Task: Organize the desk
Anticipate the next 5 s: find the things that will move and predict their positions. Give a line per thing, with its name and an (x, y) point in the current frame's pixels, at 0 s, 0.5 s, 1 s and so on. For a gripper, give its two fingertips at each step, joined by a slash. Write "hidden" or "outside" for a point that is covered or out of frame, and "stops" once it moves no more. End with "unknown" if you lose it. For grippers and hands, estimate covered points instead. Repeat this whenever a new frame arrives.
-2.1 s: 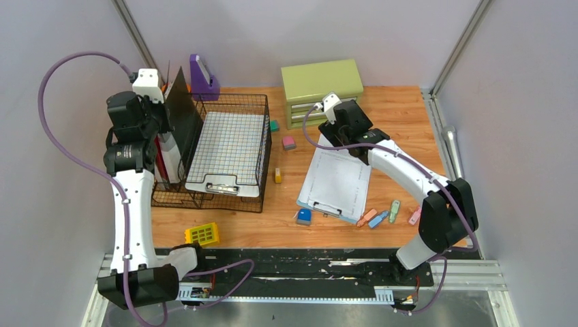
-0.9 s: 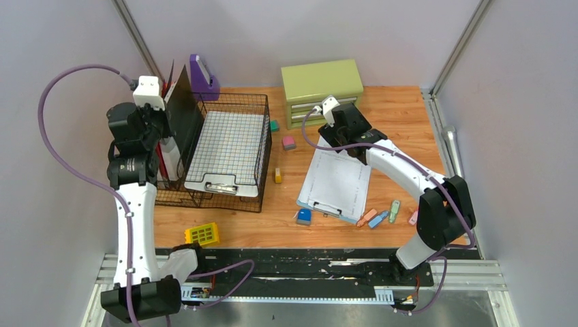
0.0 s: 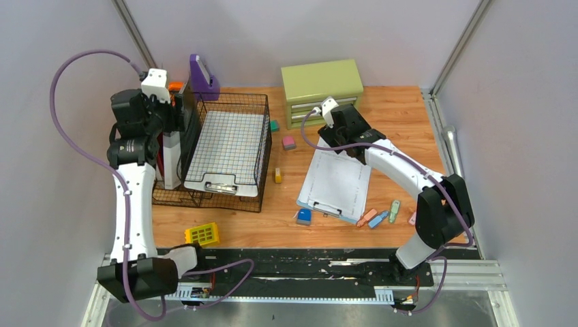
black clip file folder: (181, 134) (180, 127) (179, 117) (182, 118) (185, 123) (188, 119) (191, 115) (193, 113) (195, 112) stops
black wire desk organizer: (213, 152) (213, 152) (213, 152) (214, 151) (215, 150) (219, 148) (223, 146) (226, 144) stops
white clipboard: (226, 154) (226, 154) (226, 154) (227, 153) (228, 152) (233, 150) (240, 148) (242, 146) stops
red folder: (164, 134) (164, 132) (164, 130) (165, 127) (166, 125) (170, 122) (174, 119) (176, 117) (179, 115) stops
robot's left gripper: (165, 110)/(188, 112) (176, 105)/(176, 105) (171, 97)/(172, 97) (176, 109)/(177, 110) (176, 116)/(178, 116) (179, 113)/(180, 113) (175, 113)/(176, 113) (174, 111)/(175, 111) (180, 114)/(181, 114) (180, 117)/(182, 117) (175, 112)/(180, 113)
robot's right gripper: (339, 141)/(358, 127) (339, 143)/(357, 129) (339, 144)/(357, 129) (339, 144)/(356, 130) (338, 148)/(354, 133) (338, 150)/(353, 135) (337, 152)/(351, 138) (336, 155)/(349, 140) stops

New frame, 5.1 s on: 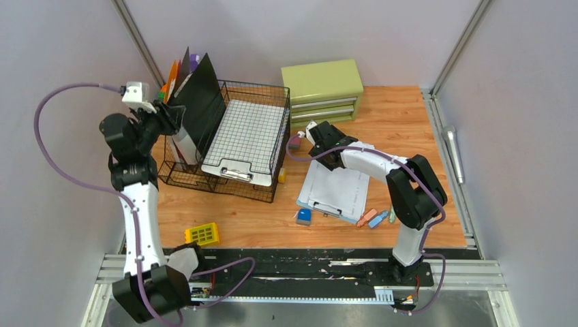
black clip file folder: (196, 107) (198, 106) (200, 106) (200, 103) (200, 100) (198, 90) (195, 73) (193, 59) (186, 54) (179, 48) (177, 45)
robot's left gripper: (173, 107)/(183, 107) (169, 103)/(188, 103) (178, 88)/(197, 92) (181, 90)/(181, 90) (187, 90)/(187, 90) (179, 77)/(179, 77) (167, 53)/(167, 53) (161, 53)/(161, 53) (146, 46)/(146, 46) (130, 40)/(130, 40) (123, 37)/(123, 37)

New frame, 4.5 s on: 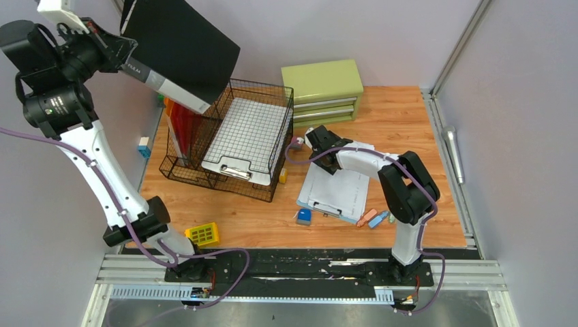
black clip file folder: (179, 49) (177, 45) (173, 44) (168, 59) (164, 75) (171, 85) (182, 95) (190, 101) (195, 99) stops
robot's left gripper: (133, 40)/(133, 40) (125, 39)/(125, 39) (118, 33)/(118, 33) (123, 64)/(123, 64) (122, 76)/(122, 76) (131, 76)/(131, 76) (156, 88)/(156, 88) (171, 97)/(171, 97) (177, 91)/(177, 91) stops

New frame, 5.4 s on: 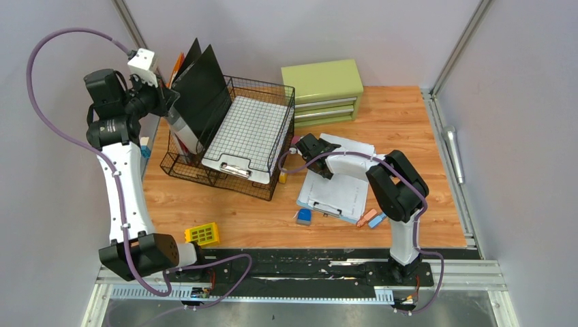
black clip file folder: (198, 97) (194, 88) (187, 68) (194, 60) (196, 55) (179, 62) (165, 76) (161, 83) (158, 83) (169, 60) (188, 43)
robot's left gripper: (179, 94)/(179, 94) (179, 95)/(179, 95) (164, 71)/(164, 71) (159, 56)/(159, 56) (151, 46)/(151, 46) (126, 57)/(126, 57) (115, 68)/(115, 68) (113, 77)/(113, 77) (108, 79)/(108, 79) (115, 43)/(115, 43) (134, 29)/(134, 29)
robot's right gripper: (335, 169)/(342, 156) (335, 169)/(342, 156) (335, 169)/(342, 156) (334, 169)/(341, 156) (334, 169)/(341, 156) (334, 169)/(341, 156) (335, 169)/(341, 156) (335, 169)/(341, 157) (335, 169)/(341, 157) (334, 168)/(341, 156) (328, 117)/(344, 102)

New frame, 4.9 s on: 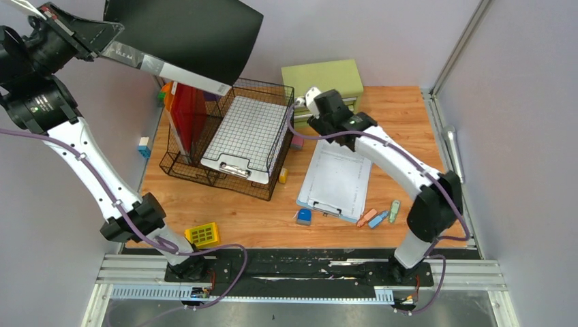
black clip file folder: (182, 38) (212, 61) (243, 83) (263, 107) (276, 106) (287, 87) (300, 79) (314, 77) (323, 81) (323, 84) (311, 83)
robot's left gripper: (121, 24)/(121, 24) (172, 57)/(172, 57) (189, 75)/(189, 75) (214, 105)/(214, 105) (219, 106)/(219, 106) (218, 83)/(219, 108) (213, 57)/(219, 80) (242, 61)/(252, 70) (284, 79)/(287, 85) (295, 85)/(294, 87) (292, 86)/(292, 86)
robot's right gripper: (331, 132)/(344, 119) (312, 86)/(338, 58) (292, 111)/(305, 83) (291, 122)/(298, 94) (294, 128)/(294, 127) (313, 104)/(313, 104) (333, 84)/(333, 83) (332, 81)/(332, 81) (328, 87)/(328, 87) (329, 90)/(329, 90) (338, 95)/(339, 94)

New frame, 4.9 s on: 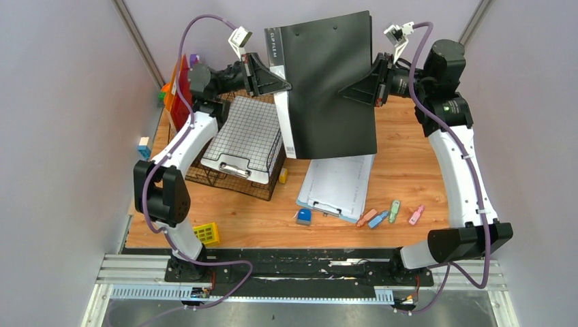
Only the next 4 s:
black clip file folder: (322, 87) (267, 72) (229, 69) (198, 60) (175, 52) (170, 60) (166, 73) (159, 72) (154, 70)
robot's left gripper: (293, 85)/(293, 85) (243, 70)/(243, 70) (198, 76)/(199, 76) (161, 68)/(161, 68) (148, 58)/(148, 58) (146, 61)/(146, 61) (142, 74)/(142, 74) (135, 79)/(135, 79) (129, 78)/(130, 78)
robot's right gripper: (337, 92)/(337, 92) (339, 93)/(350, 81) (339, 99)/(354, 88) (338, 106)/(352, 96) (338, 110)/(351, 100) (337, 112)/(351, 102) (336, 114)/(349, 106) stops

